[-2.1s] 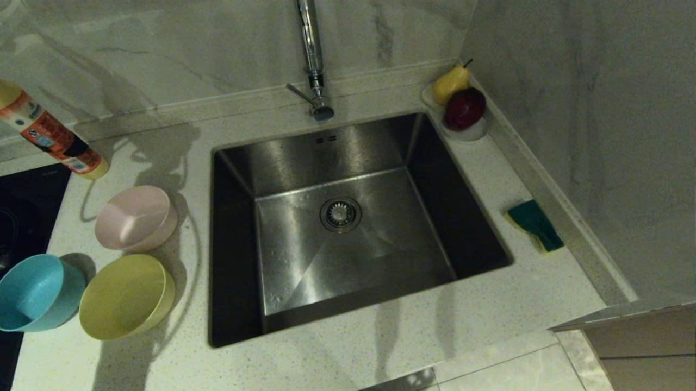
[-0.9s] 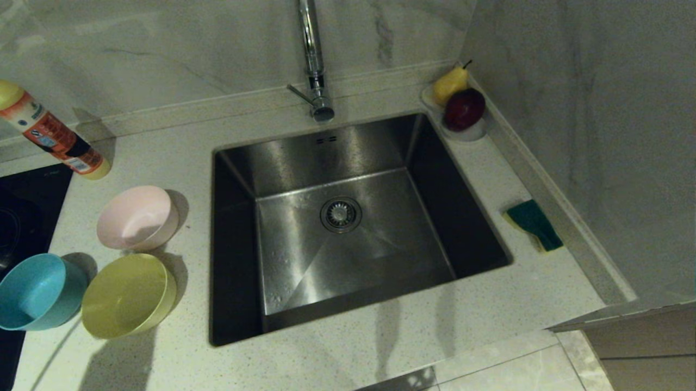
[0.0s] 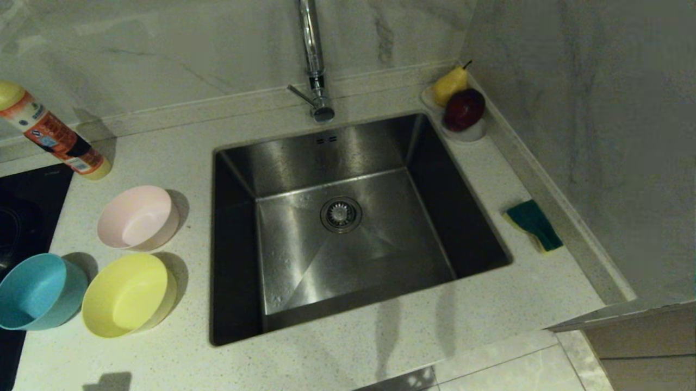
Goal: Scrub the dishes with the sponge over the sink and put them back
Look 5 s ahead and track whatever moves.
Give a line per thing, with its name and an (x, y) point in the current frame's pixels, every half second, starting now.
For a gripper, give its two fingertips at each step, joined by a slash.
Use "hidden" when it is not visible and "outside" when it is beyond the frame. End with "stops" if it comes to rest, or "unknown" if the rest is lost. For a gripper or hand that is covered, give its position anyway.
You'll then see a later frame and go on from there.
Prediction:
robot's left gripper: outside outside outside outside (40, 53)/(41, 53) (168, 51)/(169, 50) (227, 57)/(227, 56) (249, 60)/(250, 59) (267, 68)/(268, 68) (276, 75)/(277, 74) (284, 75)/(284, 75)

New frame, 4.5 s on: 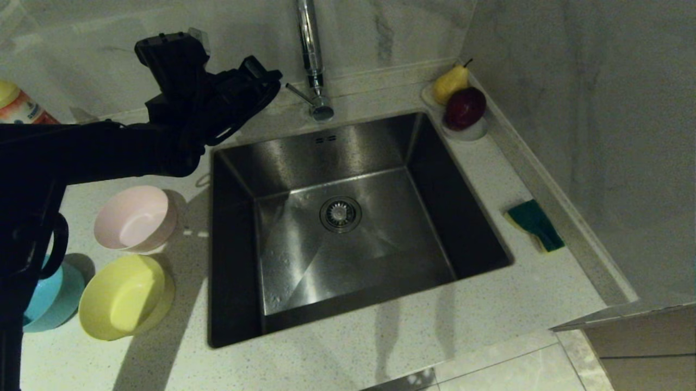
robot's left gripper: (276, 75)/(276, 74) (283, 75)/(283, 75) (289, 78)/(290, 78) (288, 81)/(288, 81) (291, 92)/(292, 92) (288, 105)/(289, 104) (262, 69)/(262, 69) (191, 26)/(191, 25) (76, 19)/(77, 18) outside outside

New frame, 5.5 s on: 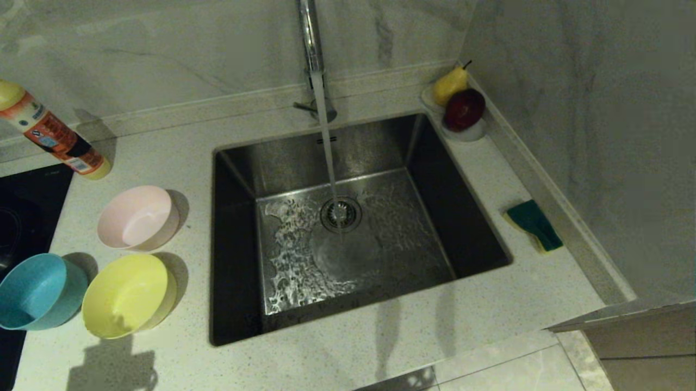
robot's left gripper: outside outside outside outside outside outside outside outside outside outside/(5, 280) outside/(29, 297)

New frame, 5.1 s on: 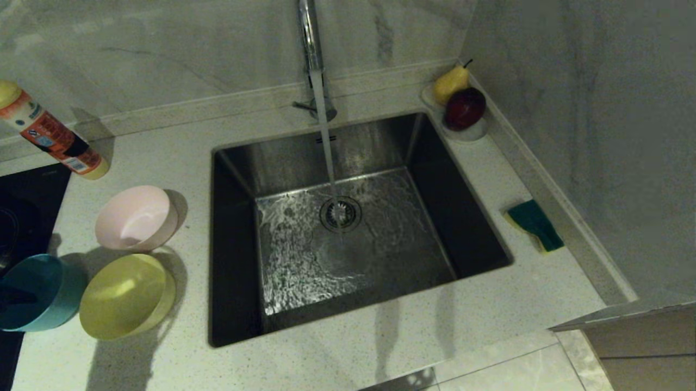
blue bowl: (39, 292) (39, 292) (39, 292) (33, 294) (13, 283) hidden hidden hidden hidden (20, 68) (43, 57)
robot's left gripper: outside/(30, 299) outside/(40, 309) outside/(30, 314) (9, 327)/(10, 326) outside outside outside outside outside (3, 97)/(4, 96) (8, 70)/(10, 69)

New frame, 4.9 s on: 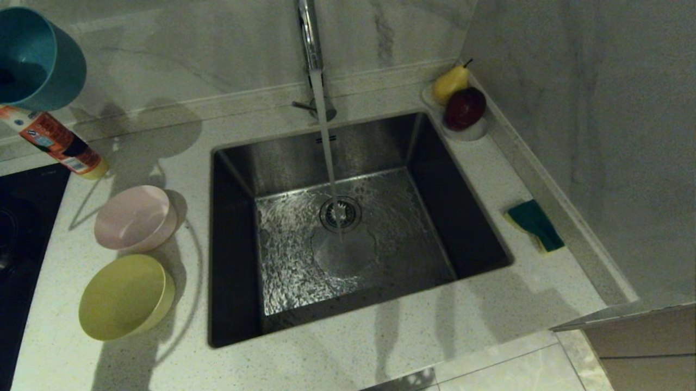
blue bowl: (28, 60) (82, 51) (141, 91) (157, 128) (150, 153) (151, 166) (153, 179) (151, 180) (148, 177) (145, 175) (143, 171)
robot's left gripper: (3, 79)/(4, 78) (50, 65)/(52, 64) (128, 106)/(130, 106) (120, 127)/(122, 126) (117, 165)/(119, 164) (118, 174)/(120, 174) (121, 188)/(123, 187) (117, 187)/(120, 186) (114, 184)/(116, 184) (111, 182)/(113, 182) (110, 179)/(112, 178)
robot's right gripper: outside outside outside (627, 280)/(629, 280) (572, 279)/(610, 267) (548, 294)/(598, 277) (530, 301)/(580, 282) (512, 287)/(562, 270) (520, 281)/(569, 261) (518, 273)/(563, 250) (515, 265)/(559, 241)

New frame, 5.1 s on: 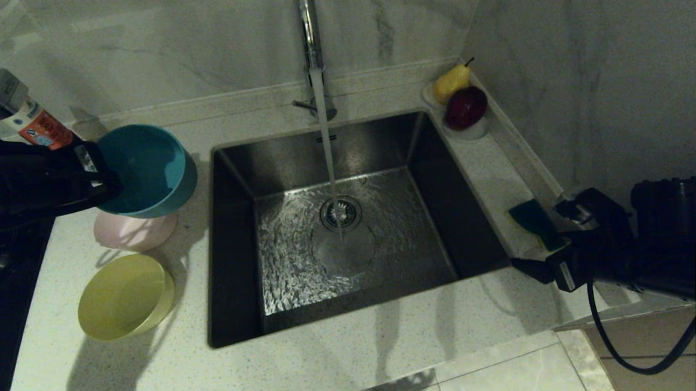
blue bowl: (142, 171) (142, 167) (143, 164) (145, 160) (145, 162) (199, 170) (274, 162) (311, 169) (320, 176) (312, 174) (284, 176)
green and yellow sponge: (534, 226) (534, 226) (531, 226) (530, 226) (544, 220) (546, 214) (558, 216) (563, 221) (571, 222) (574, 232) (575, 264)
robot's left gripper: (110, 179)/(112, 178) (109, 175)/(111, 174) (108, 171)/(110, 171) (108, 169)/(110, 168) (110, 170)/(112, 169) (165, 175)/(167, 175) (249, 170)/(251, 170) (288, 173)/(290, 173) (293, 181)/(294, 180) (285, 177)/(287, 177) (249, 176)/(251, 175)
robot's right gripper: (515, 264)/(558, 241) (517, 261)/(555, 241) (536, 253)/(542, 249) (539, 250)/(540, 250) (551, 245)/(552, 244) (554, 247)/(555, 246) (560, 251)/(561, 250) (562, 258)/(563, 257) (574, 258)/(574, 257) (575, 265)/(575, 264) (581, 307)/(582, 306)

